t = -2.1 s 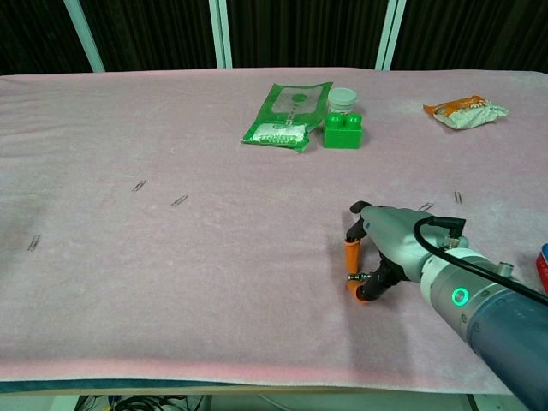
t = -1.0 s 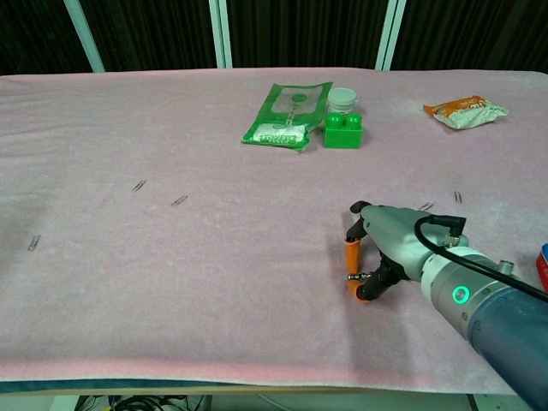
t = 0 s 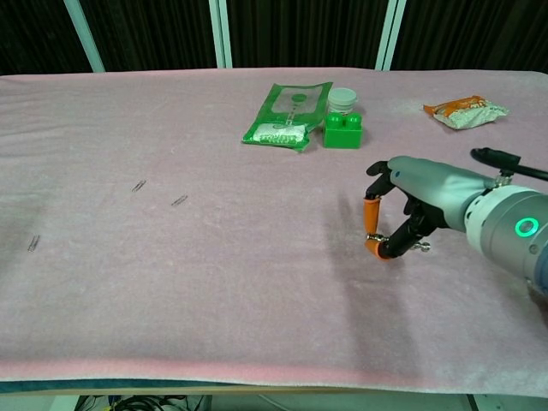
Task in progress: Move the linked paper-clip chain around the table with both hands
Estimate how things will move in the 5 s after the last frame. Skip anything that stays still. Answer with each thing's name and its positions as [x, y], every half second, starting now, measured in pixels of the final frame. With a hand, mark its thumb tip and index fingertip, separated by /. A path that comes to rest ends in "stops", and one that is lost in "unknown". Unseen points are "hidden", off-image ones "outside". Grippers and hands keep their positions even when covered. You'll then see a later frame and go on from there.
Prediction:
silver beaded magnetic rod: [398, 241] [402, 177] [400, 152] [399, 155] [400, 167] [400, 171] [407, 183] [414, 184] [425, 176] [452, 168] [452, 176]
metal paper clip: hidden [426, 206] [426, 206] [426, 206] [426, 206] [426, 206] [426, 206] [433, 197] [443, 189] [471, 181] [471, 188]
right robot hand: [367, 243]/[371, 234] [377, 166]/[381, 158] [380, 136]/[384, 129] [381, 139]/[385, 133] [383, 152]/[387, 146] [384, 156]/[389, 150] [392, 166]/[396, 160] [401, 168]/[405, 162] [412, 159]/[416, 153] [438, 152]/[442, 146] [437, 159]/[442, 154]

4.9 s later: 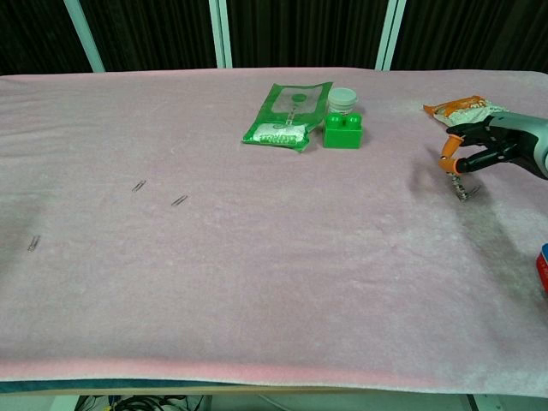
silver beaded magnetic rod: [455, 178] [441, 167] [409, 167] [333, 177] [307, 202] [295, 208] [289, 211] [286, 215] stops
metal paper clip: [474, 191] [461, 178] [433, 170] [360, 176] [337, 200] [325, 204] [317, 204] stops
metal paper clip: [461, 196] [451, 186] [424, 181] [355, 187] [331, 211] [321, 215] [315, 215] stops
right robot hand: [440, 161]/[444, 156] [427, 152]/[431, 145] [390, 158]/[394, 150] [310, 173]/[313, 166] [283, 199]/[284, 191] [271, 205]/[272, 197] [263, 209]/[262, 189] [302, 178]/[296, 136] [411, 87]/[399, 38] [537, 4]/[533, 0] outside

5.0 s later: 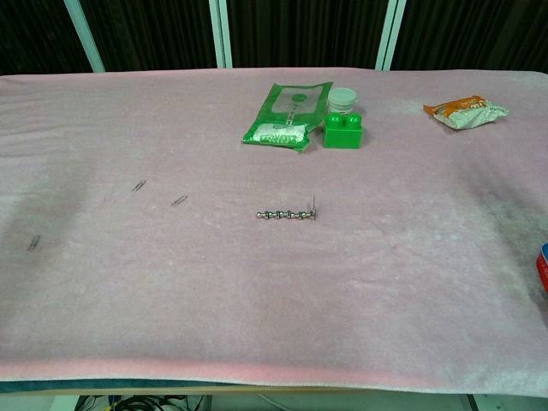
left robot hand: outside outside [33, 180]/[84, 110] [113, 153]/[152, 110] [195, 172]/[217, 144] [235, 199]/[252, 170] [247, 207]/[258, 182] [252, 216]/[260, 192] [263, 220]/[270, 199] [259, 220]/[263, 201] [259, 221]/[260, 207]

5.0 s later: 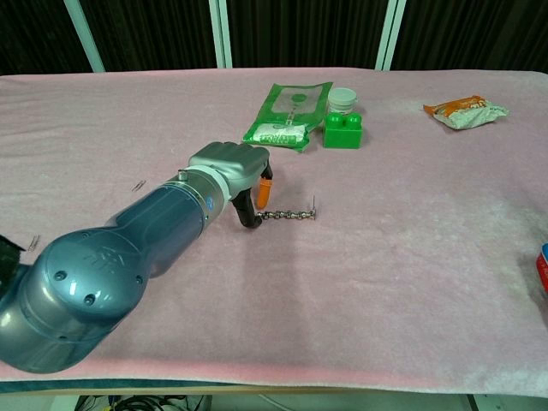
silver beaded magnetic rod: [286, 215] [286, 213] [287, 214] [287, 214] [284, 214] [275, 205] [256, 192] [225, 177] [194, 173] [168, 177] [150, 168]
metal paper clip: [314, 204] [314, 202] [316, 205] [316, 207] [315, 209] [305, 205] [285, 196] [254, 186] [220, 187] [193, 192] [176, 183]
metal paper clip: [314, 214] [314, 212] [315, 216] [315, 218] [312, 220] [302, 215] [280, 205] [246, 194] [213, 193] [187, 196] [169, 188]
metal paper clip: hidden hidden hidden hidden hidden hidden hidden [179, 200] [179, 200] [178, 199] [170, 189]
left robot hand: [259, 221]/[260, 207] [260, 220]/[262, 212] [262, 219]/[264, 210] [262, 216]/[265, 208] [261, 214]/[263, 206] [253, 202]/[255, 195] [234, 185]/[237, 178] [204, 166]/[208, 160] [173, 160]/[179, 155] [149, 162]/[154, 157] [131, 152]/[136, 148]

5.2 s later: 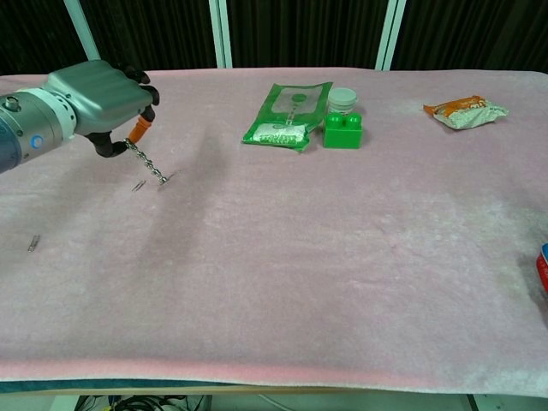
silver beaded magnetic rod: [146, 161] [113, 157] [117, 162] [88, 152] [33, 183] [13, 213] [21, 211] [89, 188] [194, 164] [246, 186] [242, 199]
metal paper clip: [172, 176] [137, 174] [142, 177] [117, 168] [63, 197] [43, 227] [53, 226] [121, 203] [222, 179] [274, 193] [271, 193]
metal paper clip: [164, 182] [132, 177] [136, 182] [109, 173] [54, 203] [34, 233] [44, 233] [113, 209] [217, 183] [268, 202] [267, 204]
metal paper clip: [164, 182] [132, 178] [136, 182] [108, 174] [52, 204] [32, 235] [42, 235] [111, 210] [215, 185] [266, 203] [267, 205]
metal paper clip: [139, 186] [139, 186] [139, 184] [108, 175] [49, 205] [28, 236] [39, 235] [109, 211] [213, 186] [265, 204] [266, 206]
metal paper clip: [33, 243] [33, 243] [33, 243] [33, 243] [33, 243] [37, 243] [48, 232] [116, 208] [218, 184] [270, 199] [269, 199]
left robot hand: [126, 146]/[131, 141] [92, 143]/[98, 138] [96, 148]/[102, 143] [66, 137]/[72, 133] [19, 168]/[21, 159] [0, 197]/[0, 188] [0, 195]/[2, 189] [66, 173]/[69, 167] [172, 151]/[177, 146] [222, 177]/[229, 168] [199, 190]/[218, 160]

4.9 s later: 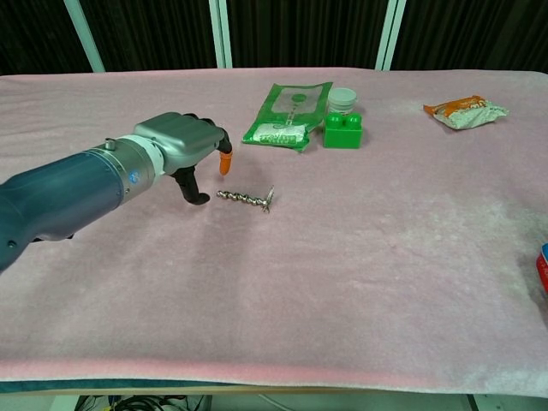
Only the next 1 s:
left robot hand: [208, 198]/[223, 174] [163, 161]/[198, 105] outside

